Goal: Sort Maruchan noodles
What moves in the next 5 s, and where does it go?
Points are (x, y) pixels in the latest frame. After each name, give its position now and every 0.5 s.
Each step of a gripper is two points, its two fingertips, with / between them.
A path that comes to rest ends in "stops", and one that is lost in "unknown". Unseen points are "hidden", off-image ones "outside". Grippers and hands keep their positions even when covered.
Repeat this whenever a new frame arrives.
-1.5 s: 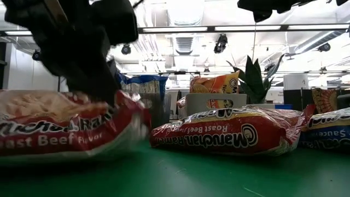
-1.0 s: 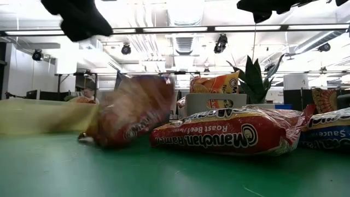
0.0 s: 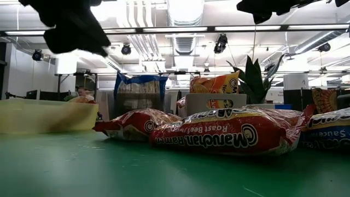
red roast beef ramen packet: (140, 125) (140, 124) (141, 123) (141, 123) (103, 100) (65, 78) (32, 72) (28, 86) (18, 99) (14, 102) (13, 102)
robot's left gripper: (107, 54)/(108, 45) (115, 99)/(122, 89) (138, 109)/(151, 103) (147, 122)/(158, 119) (147, 111)/(148, 111) (87, 48)/(87, 48) (40, 68)/(40, 68) (34, 89)/(35, 89) (35, 89)/(36, 91) (45, 96)/(48, 98) (37, 99)/(39, 101)

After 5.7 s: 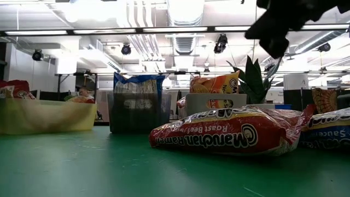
red roast beef ramen packet: (231, 131) (231, 131) (231, 131) (231, 131) (221, 131) stops
blue soy sauce ramen packet: (338, 129) (338, 129) (338, 129) (338, 129) (324, 128) (292, 107) (239, 58) (188, 28) (160, 60) (148, 90) (147, 100)
robot's left gripper: outside (144, 1)/(143, 0) (146, 1)/(145, 0) (147, 1)/outside (150, 1)/outside outside outside (150, 5)/(151, 6) (129, 22)/(130, 23) (119, 27)/(121, 28) (119, 28)/(121, 29)
robot's right gripper: (246, 35)/(246, 35) (332, 72)/(332, 72) outside outside outside/(349, 136) (296, 110)/(296, 110) (241, 49)/(241, 49) (188, 12)/(188, 12) (164, 51)/(164, 51) (149, 83)/(149, 83) (142, 82)/(150, 82)

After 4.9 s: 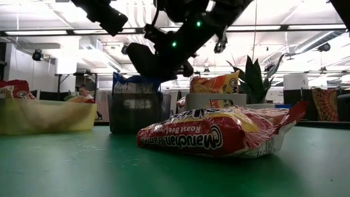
blue soy sauce ramen packet: (147, 100) (147, 101) (148, 102) (149, 102) (150, 103) (150, 103) (150, 102) (147, 90) (147, 83) (149, 96) (149, 96)
robot's left gripper: (119, 28)/(121, 29) (119, 28)/(121, 29) (119, 28)/(120, 30) (118, 28)/(120, 30) (115, 37)/(116, 38) (116, 21)/(117, 21) (116, 18)/(117, 18) stops
robot's right gripper: (140, 84)/(146, 84) (144, 66)/(147, 66) (132, 102)/(132, 102) (139, 91)/(139, 91) (152, 77)/(155, 80) (143, 92)/(147, 96) (143, 95)/(144, 95) (146, 73)/(146, 73) (148, 78)/(148, 78) (148, 98)/(149, 98) (144, 81)/(146, 81)

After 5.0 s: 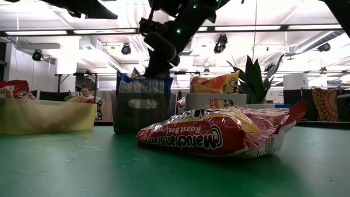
robot's left gripper: (116, 17)/(117, 17) (116, 17)/(117, 17) (116, 17)/(117, 17) (116, 17)/(117, 17) (117, 17)/(117, 17) (117, 16)/(118, 16) (126, 14)/(127, 13) outside outside outside outside
robot's right gripper: (144, 81)/(146, 81) (151, 85)/(153, 86) (155, 69)/(159, 72) (134, 64)/(137, 65) (129, 94)/(129, 94) (153, 49)/(153, 49) (202, 29)/(202, 29) (290, 70)/(290, 70) outside outside (292, 78)/(292, 78)

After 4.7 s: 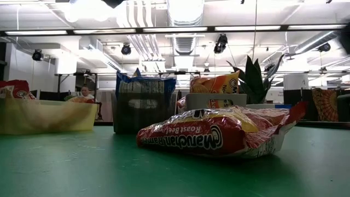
robot's left gripper: outside outside outside (200, 11)/(201, 9) (207, 14)/(209, 12) (211, 7)/(213, 4) (238, 14)/(240, 12) (255, 54)/(258, 54) (253, 67)/(256, 66) (249, 78)/(251, 78) (243, 88)/(246, 88)
robot's right gripper: outside (285, 61)/(285, 61) (289, 71)/(289, 71) (285, 83)/(285, 83) (280, 80)/(280, 80) (278, 79)/(278, 79) (278, 78)/(278, 78) (283, 65)/(285, 72) (298, 90)/(314, 104) (296, 97)/(312, 115) (294, 109)/(309, 131)

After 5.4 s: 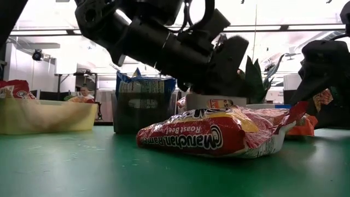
orange chicken ramen packet: (282, 123) (280, 123) (281, 123) (283, 122) (281, 121) (279, 119) (277, 115) (269, 76) (247, 47) (216, 26) (214, 50)
robot's left gripper: (250, 91)/(252, 91) (249, 109)/(252, 110) (248, 111)/(251, 111) (241, 120)/(244, 120) (247, 122)/(250, 122) (250, 118)/(253, 118) (254, 102)/(257, 101) (232, 52)/(234, 51) outside outside outside
robot's right gripper: (293, 106)/(306, 129) (289, 99)/(301, 124) (288, 108)/(302, 131) (285, 112)/(298, 136) (277, 94)/(286, 123) (278, 114)/(283, 126) (282, 108)/(282, 111) (280, 83)/(280, 85) (265, 25)/(264, 27) (225, 18)/(225, 19) (217, 43)/(217, 43)

